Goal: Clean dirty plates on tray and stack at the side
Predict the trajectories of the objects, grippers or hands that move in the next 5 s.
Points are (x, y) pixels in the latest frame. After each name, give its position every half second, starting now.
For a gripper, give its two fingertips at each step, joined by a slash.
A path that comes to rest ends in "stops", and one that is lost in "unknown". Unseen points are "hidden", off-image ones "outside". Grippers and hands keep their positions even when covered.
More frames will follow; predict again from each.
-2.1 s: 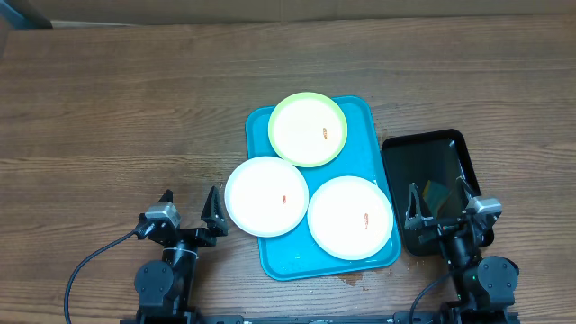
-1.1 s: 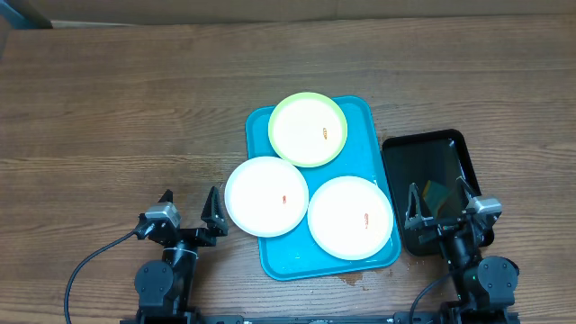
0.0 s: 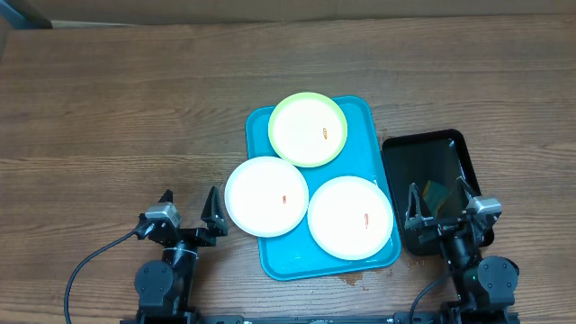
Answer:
robot's left gripper: (172, 192)/(214, 189) (172, 192)/(214, 189) (172, 192)/(214, 189) (172, 192)/(214, 189) (172, 192)/(214, 189) (172, 192)/(214, 189) (176, 192)/(217, 189) (197, 186)/(232, 194) (176, 173)/(224, 177) (195, 182)/(239, 175) (211, 182)/(251, 189)
robot's right gripper: (414, 185)/(457, 180) (414, 185)/(457, 180) (414, 185)/(457, 180) (414, 185)/(457, 180) (414, 185)/(457, 180) (414, 185)/(457, 180) (414, 185)/(457, 180) (399, 194)/(434, 182) (409, 183)/(448, 178) (409, 156)/(448, 171) (422, 195)/(438, 204)

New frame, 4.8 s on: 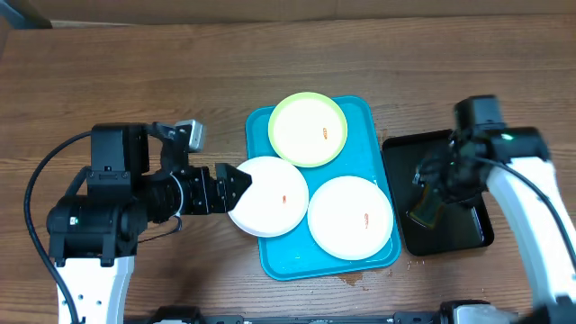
green and yellow sponge: (428, 206) (427, 208) (428, 210) (427, 211) (425, 209) (428, 205) (429, 204) (424, 201) (420, 198) (416, 191) (411, 184)
robot's left gripper: (214, 182)/(250, 181) (200, 192)/(247, 204) (212, 193)/(254, 208) (212, 193)/(255, 209) (209, 192)/(252, 208) (208, 192)/(252, 207) (209, 192)/(253, 205) (210, 192)/(253, 205) (212, 194)/(253, 207) (219, 202)/(259, 215) (250, 212)/(277, 217)
robot's right gripper: (419, 182)/(445, 197) (431, 201)/(437, 205) (432, 204)/(435, 206) (428, 203)/(444, 213) (425, 222)/(425, 222) (422, 188)/(447, 204) (429, 193)/(442, 202) (424, 187)/(436, 194) (418, 191)/(431, 198) (425, 204)/(426, 204) (426, 185)/(426, 185)

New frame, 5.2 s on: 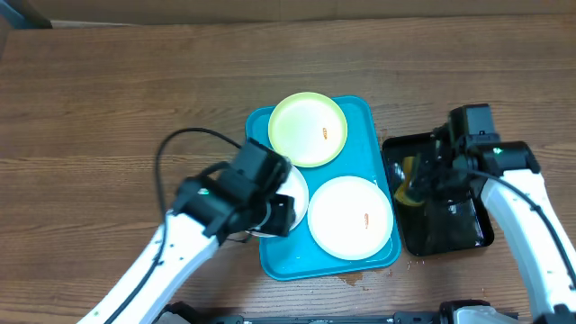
white plate: (350, 218) (350, 218) (351, 219) (350, 221) (346, 222) (345, 220) (350, 221) (342, 222) (332, 223) (339, 224) (340, 224)
black water tub: (437, 192) (437, 192) (437, 192) (437, 192) (437, 192) (437, 192) (437, 192) (446, 189) (456, 187) stops
green and yellow sponge: (409, 181) (389, 193) (376, 205) (362, 216) (348, 221) (360, 219) (376, 221) (387, 200) (401, 180) (436, 192) (436, 195)
robot's left gripper: (274, 216)/(295, 219) (299, 231)/(316, 232) (308, 231)/(311, 231) (307, 226)/(307, 226) (303, 229)/(303, 229) (302, 229)/(302, 229) (305, 228)/(305, 228) (300, 229)/(300, 229) (294, 230)/(294, 230) (299, 218)/(299, 218) (288, 221)/(303, 222)
robot's right gripper: (412, 184)/(412, 184) (379, 200)/(379, 200) (381, 207)/(381, 207) (363, 219)/(363, 219) (350, 228)/(350, 228) (365, 222)/(365, 222) (388, 219)/(388, 219) (417, 211)/(417, 211) (413, 175)/(413, 175) (434, 190)/(442, 195) (426, 156)/(456, 174)

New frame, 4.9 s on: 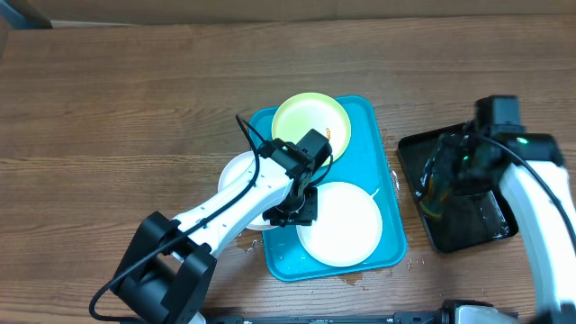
white plate: (339, 224) (345, 226) (364, 176) (420, 108) (421, 167) (425, 184) (425, 184) (430, 189) (426, 190) (437, 130) (442, 118)
robot's left gripper: (287, 223)/(302, 223) (298, 226)/(300, 226) (317, 182)/(317, 182) (379, 90)/(379, 90) (429, 118)/(429, 118) (360, 140)/(379, 150) (372, 180)/(386, 181) (380, 192)/(398, 193) (381, 175)/(381, 175) (400, 120)/(400, 121) (411, 101)/(411, 101)
robot's right gripper: (426, 165)/(453, 182) (425, 160)/(456, 178) (430, 156)/(464, 180) (518, 159)/(533, 204) (516, 157)/(529, 201) stops

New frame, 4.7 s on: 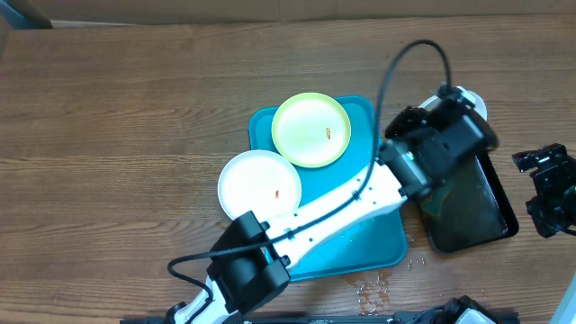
white plate: (447, 119) (438, 118) (407, 111) (320, 103) (163, 128) (122, 170) (118, 188) stops
robot's left gripper: (413, 110)/(414, 110) (409, 99)/(409, 99) (388, 117)/(388, 117) (259, 97)/(259, 97) (100, 145)/(101, 144) (89, 200)/(89, 200) (79, 219)/(102, 190) (150, 167)/(183, 152) (178, 170)/(217, 161) stops
robot's right gripper: (515, 157)/(528, 202) (515, 157)/(528, 202) (512, 157)/(527, 200) (436, 155)/(467, 174) (388, 175)/(422, 180) (388, 178)/(423, 184) (386, 178)/(421, 185) (386, 179)/(413, 184) (382, 166)/(401, 168) (380, 164)/(395, 163) (382, 168)/(393, 167)

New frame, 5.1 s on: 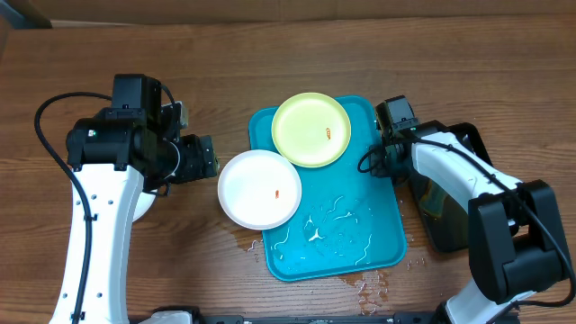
pinkish white plate: (259, 190) (259, 189) (240, 192) (226, 193) stops
light green plate: (311, 130) (311, 130) (295, 133) (283, 136) stops
teal tray: (328, 188) (326, 188) (309, 192) (295, 195) stops
black water tub: (458, 187) (458, 187) (458, 187) (458, 187) (458, 187) (458, 187) (458, 187) (445, 188) (427, 188) (414, 189) (413, 189)
green and yellow sponge: (436, 195) (436, 195) (436, 195) (436, 195) (436, 195) (436, 195) (436, 195) (422, 196) (402, 197) (389, 197) (388, 197)
robot's left gripper: (177, 174)/(217, 165) (178, 176)/(217, 166) (177, 176)/(217, 166) (177, 177)/(217, 167) (177, 177)/(217, 168) (177, 177)/(217, 167) (177, 177)/(217, 167) (177, 177)/(217, 167) (177, 177)/(217, 167) (177, 178)/(217, 168) (171, 189)/(212, 181)
robot's right gripper: (382, 167)/(391, 167) (383, 170)/(387, 170) (368, 173)/(370, 173) (353, 183)/(357, 183) (370, 164)/(389, 167) (407, 183)/(424, 186) (410, 191)/(416, 192) (401, 183)/(404, 184) (384, 178)/(387, 178) (359, 178)/(370, 181) (371, 153)/(402, 157)

